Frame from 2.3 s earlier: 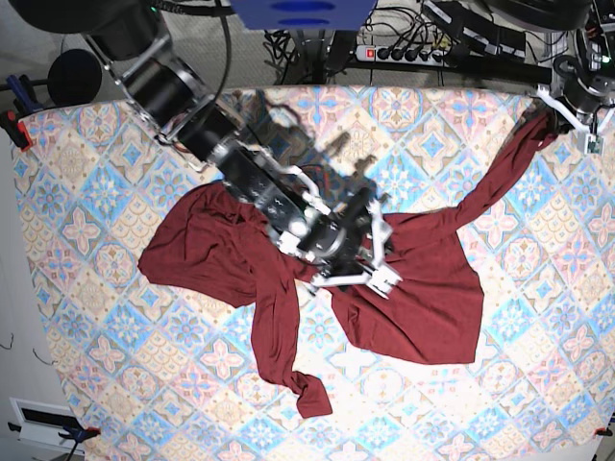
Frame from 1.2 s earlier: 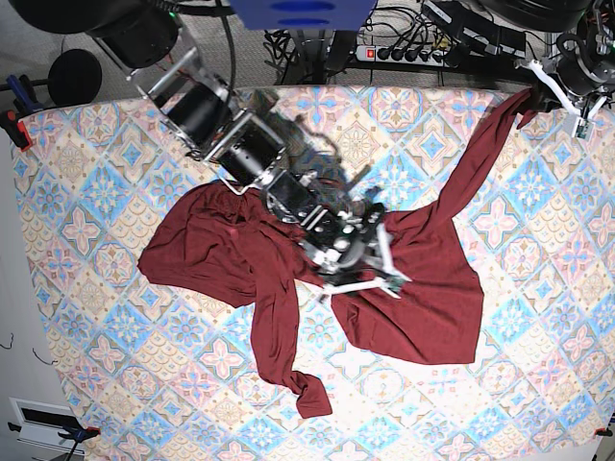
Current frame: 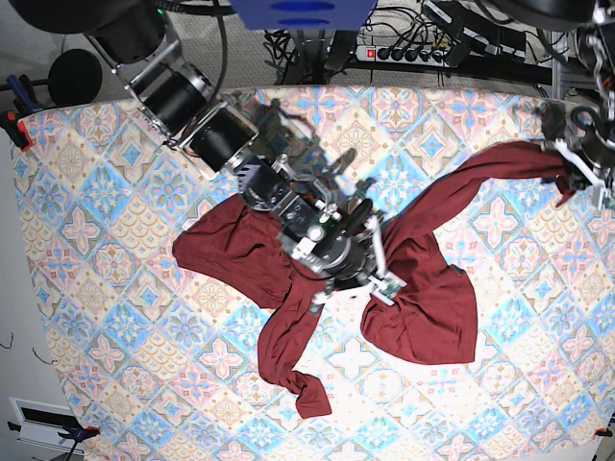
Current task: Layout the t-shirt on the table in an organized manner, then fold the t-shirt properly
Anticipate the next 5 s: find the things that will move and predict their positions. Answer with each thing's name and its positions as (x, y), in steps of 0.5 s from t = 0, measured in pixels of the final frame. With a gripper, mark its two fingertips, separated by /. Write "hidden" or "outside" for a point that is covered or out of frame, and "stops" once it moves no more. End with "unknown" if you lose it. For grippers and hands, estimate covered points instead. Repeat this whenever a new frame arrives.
dark red long-sleeved t-shirt: (356, 265) (357, 266) (354, 265) (353, 265) (353, 266) (353, 269) (344, 277) (342, 279) (345, 279) stops
robot's left gripper: (573, 176)/(572, 175) (578, 192)/(577, 192) (551, 177)/(550, 177) (548, 174)/(546, 173) (547, 174)/(546, 173) (570, 216)/(569, 215) (595, 321)/(594, 321) outside (612, 401)/(592, 404) (500, 295)/(486, 292) (409, 256)/(396, 254)
robot's right gripper: (361, 275)/(359, 278) (350, 266)/(336, 284) (381, 257)/(368, 278) (383, 258)/(370, 279) (373, 266)/(372, 267) (357, 294)/(356, 295) (269, 272)/(267, 273) (202, 210)/(201, 211) (227, 211)/(226, 212) (250, 212)/(249, 213) (345, 198)/(344, 200)

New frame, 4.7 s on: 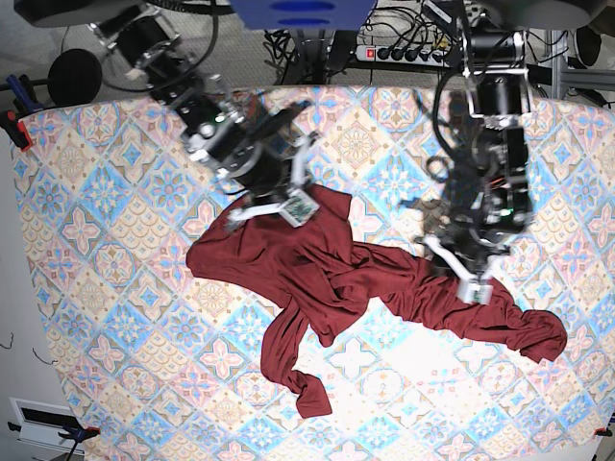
dark red long-sleeved t-shirt: (346, 279) (351, 279) (363, 281) (369, 282) (371, 281) (376, 280) (390, 274) (397, 261) (400, 256) stops
robot's left gripper: (446, 264)/(433, 263) (408, 274)/(396, 273) (445, 333)/(440, 334) (413, 313)/(388, 314) (388, 283)/(378, 284) (386, 294)/(385, 294) (538, 258)/(538, 258) outside (525, 222)/(521, 223) (464, 209)/(453, 210) (523, 212)/(511, 214)
robot's right gripper: (301, 208)/(300, 209) (367, 173)/(367, 174) (359, 148)/(358, 149) (359, 153)/(359, 155) (360, 159)/(360, 161) (359, 161)/(359, 162) (371, 176)/(370, 178) (371, 172)/(368, 179) (358, 187)/(351, 202) (344, 209)/(336, 224) (326, 215)/(317, 229)

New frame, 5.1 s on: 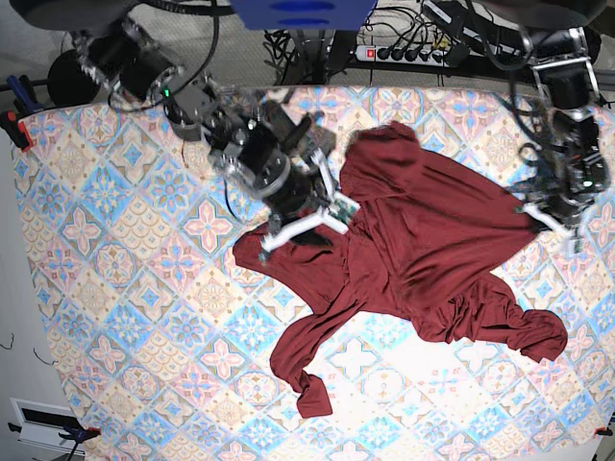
dark red long-sleeved t-shirt: (404, 255) (415, 249) stops
robot's left gripper: (540, 211)/(528, 213) (613, 237)/(603, 239) (593, 263)/(580, 264) (511, 210)/(498, 210) (486, 195)/(473, 195) (480, 191)/(466, 191) stops
robot's right gripper: (324, 223)/(315, 237) (306, 269)/(297, 282) (279, 290)/(270, 302) (282, 319)/(262, 332) (305, 326)/(280, 336) (303, 284)/(280, 293) (308, 279)/(285, 287) (331, 274)/(309, 287) (334, 265)/(313, 279) (317, 273)/(295, 285) (300, 280)/(279, 291)

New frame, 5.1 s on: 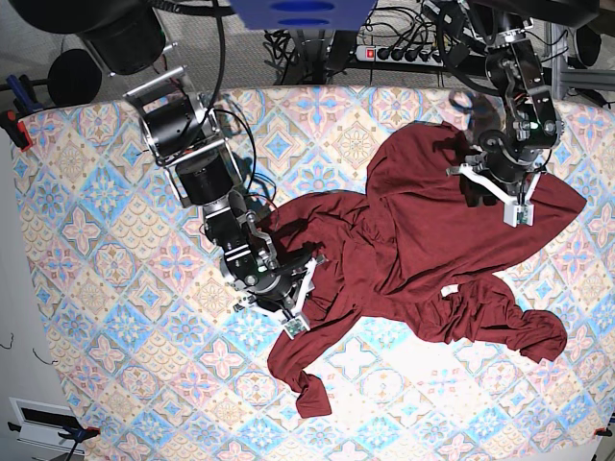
dark red long-sleeved t-shirt: (411, 251) (394, 256) (360, 259) (340, 262) (329, 263) (324, 264) (322, 264) (317, 275) (309, 293) (306, 297) (305, 296)
robot's left gripper: (480, 192)/(466, 193) (480, 192)/(466, 193) (480, 195)/(467, 195) (513, 228)/(498, 228) (519, 235)/(506, 237) (504, 243)/(483, 252) (453, 256)/(439, 259) (476, 306)/(475, 306) (490, 363)/(489, 363) (522, 311)/(496, 320) (493, 267)/(468, 273)
robot's right gripper: (296, 281)/(281, 288) (230, 292)/(229, 293) (151, 289)/(150, 289) (124, 308)/(123, 308) (103, 307)/(101, 307) (106, 299)/(105, 299) (106, 298)/(105, 298) (104, 316)/(102, 316) (103, 312)/(101, 313) (108, 302)/(93, 303) (100, 309)/(85, 309)

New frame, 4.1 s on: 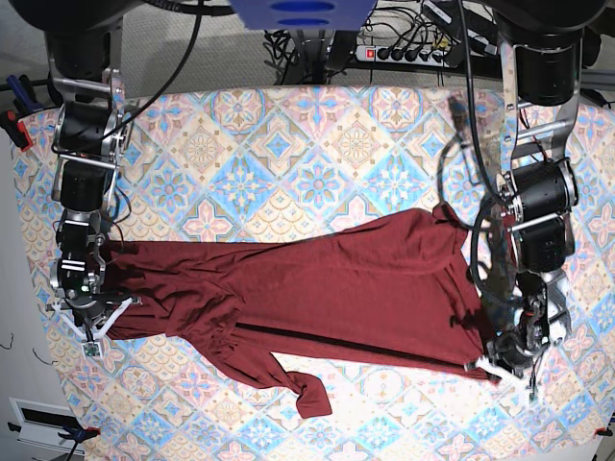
dark red long-sleeved t-shirt: (307, 297) (306, 296) (305, 296) (304, 296) (304, 296) (304, 296) (304, 296) (306, 296) (307, 295) (316, 281) (324, 271)
robot's left gripper: (490, 362)/(489, 363) (524, 310)/(498, 318) (481, 248)/(456, 253) (456, 230)/(454, 230) (503, 262)/(503, 262) (485, 263)/(460, 263) (452, 243)/(441, 241) (468, 252)/(467, 252) (493, 243)/(492, 242) (511, 185)/(510, 184) (535, 170)/(535, 169)
robot's right gripper: (103, 313)/(101, 313) (109, 304)/(93, 304) (90, 310)/(74, 310) (93, 301)/(77, 301) (96, 295)/(80, 296) (126, 280)/(110, 283) (124, 280)/(108, 283) (124, 279)/(108, 283) (125, 264)/(110, 267) (125, 259)/(109, 262) (128, 268)/(112, 272)

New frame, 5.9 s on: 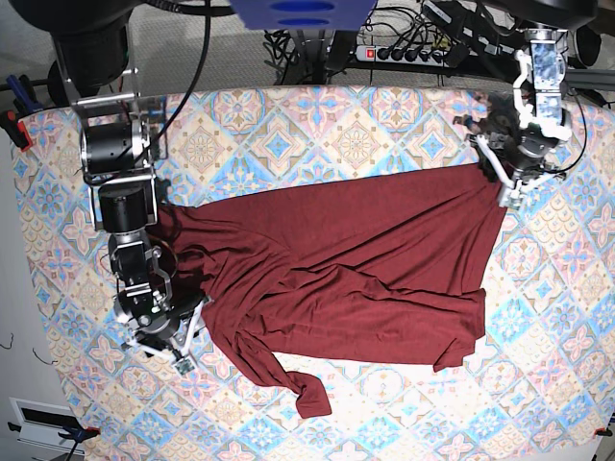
dark red long-sleeved t-shirt: (325, 269) (325, 269) (325, 269) (325, 269) (326, 268) (327, 265) (329, 263) (329, 258) (330, 253) stops
robot's left gripper: (508, 175)/(494, 170) (501, 170)/(487, 166) (501, 170)/(487, 166) (501, 169)/(487, 165) (501, 170)/(487, 166) (501, 172)/(487, 168) (501, 172)/(487, 168) (501, 181)/(487, 177) (468, 204)/(453, 201) (365, 257)/(330, 249) (290, 249)/(259, 240)
robot's right gripper: (187, 323)/(167, 333) (218, 319)/(190, 334) (224, 320)/(194, 335) (216, 304)/(200, 312) (214, 315)/(213, 316) (198, 300)/(197, 300) (206, 236)/(205, 237) (200, 149)/(200, 150) (184, 151)/(184, 152) (149, 172)/(143, 183) (107, 196)/(98, 205)

